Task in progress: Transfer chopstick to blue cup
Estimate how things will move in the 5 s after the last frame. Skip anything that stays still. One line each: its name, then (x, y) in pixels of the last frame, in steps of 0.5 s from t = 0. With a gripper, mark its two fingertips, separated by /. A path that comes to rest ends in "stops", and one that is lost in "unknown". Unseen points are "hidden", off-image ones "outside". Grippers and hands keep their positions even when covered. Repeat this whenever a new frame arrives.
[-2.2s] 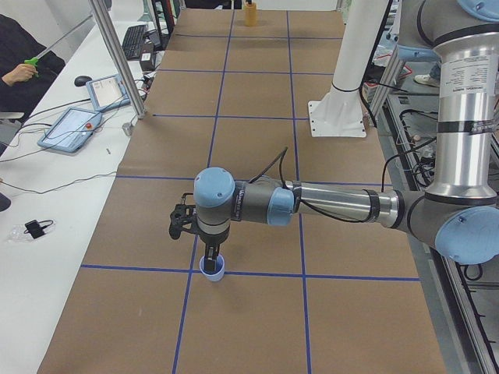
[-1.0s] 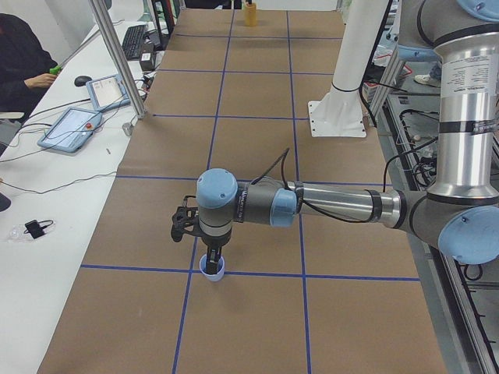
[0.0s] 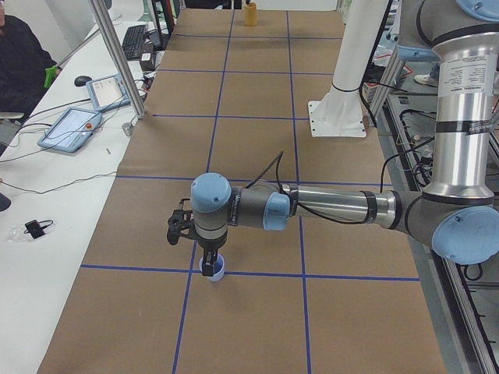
blue cup: (212, 268) (212, 268) (212, 268) (212, 268) (212, 268) (211, 264) (208, 249) (205, 235) (208, 201) (215, 148) (223, 98)
robot's left gripper: (209, 270)/(215, 241) (196, 289)/(200, 260) (196, 287)/(199, 260) (202, 285)/(205, 259) (209, 289)/(212, 263) (213, 288)/(216, 265) (215, 273)/(215, 272) (198, 227)/(198, 226) (196, 151)/(196, 150) (219, 112)/(219, 111) (227, 103)/(226, 102)

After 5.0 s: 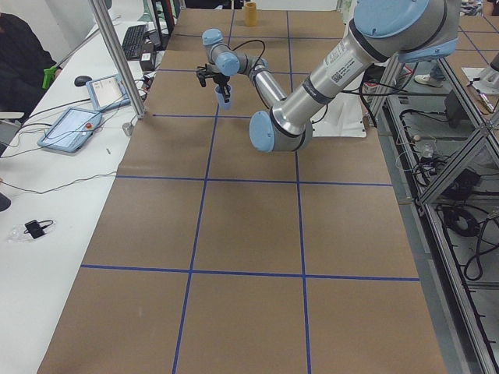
blue cup: (223, 97) (224, 101) (224, 105) stops
robot's left gripper: (227, 102)/(226, 102) (229, 110)/(229, 110) (228, 113)/(228, 113) (223, 110)/(221, 100) (209, 110)/(209, 97) (207, 111)/(207, 97) (207, 112)/(207, 98) stops
robot's right gripper: (244, 8)/(247, 3) (243, 8)/(246, 2) (242, 8)/(246, 2) (242, 8)/(245, 2) (244, 5)/outside (250, 1)/outside (250, 1)/outside (245, 1)/outside (243, 0)/outside (243, 2)/outside (244, 3)/outside

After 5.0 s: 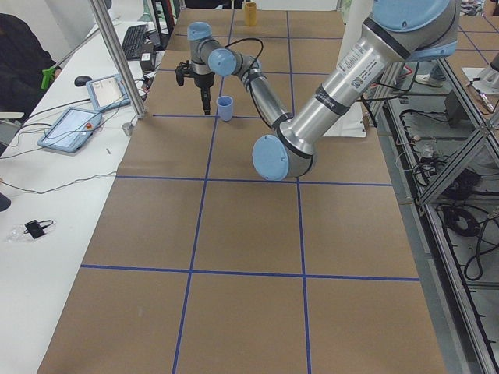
robot's left gripper: (207, 116)/(207, 102) (208, 116)/(207, 102) (207, 117)/(207, 103) (207, 117)/(207, 103) (208, 117)/(207, 103) (208, 117)/(207, 103) (204, 116)/(204, 102) (200, 121)/(201, 106) (193, 135)/(195, 119) (189, 148)/(193, 131) (186, 158)/(191, 141)
robot's right gripper: (244, 3)/outside (244, 3)/outside outside outside outside outside outside outside (204, 26)/(205, 26) (210, 53)/(210, 52) (206, 68)/(207, 67)

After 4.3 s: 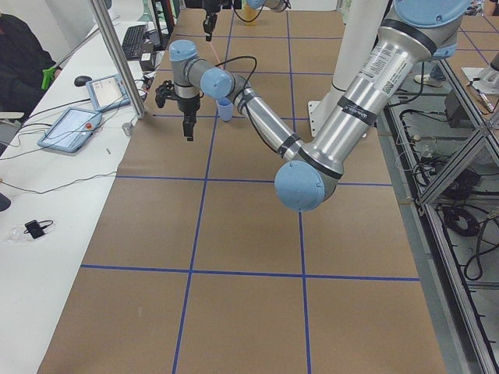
pink chopstick: (214, 54) hidden hidden hidden hidden hidden hidden hidden (221, 97) stops
robot's left gripper: (190, 141)/(194, 125) (186, 155)/(191, 138) (185, 159)/(190, 142) (185, 160)/(190, 143) (185, 162)/(190, 144) (185, 162)/(189, 145) (179, 166)/(184, 148) (171, 191)/(180, 171) (163, 240)/(175, 214) (176, 281)/(187, 250) (181, 293)/(193, 263)
robot's right gripper: (210, 44)/(210, 43) (207, 63)/(208, 62) (208, 73)/(209, 72) (214, 81)/(214, 80) (219, 86)/(219, 85) (215, 84)/(218, 76) (208, 47)/(212, 39) (220, 15)/(221, 8) (237, 5)/outside (244, 5)/outside (245, 2)/outside

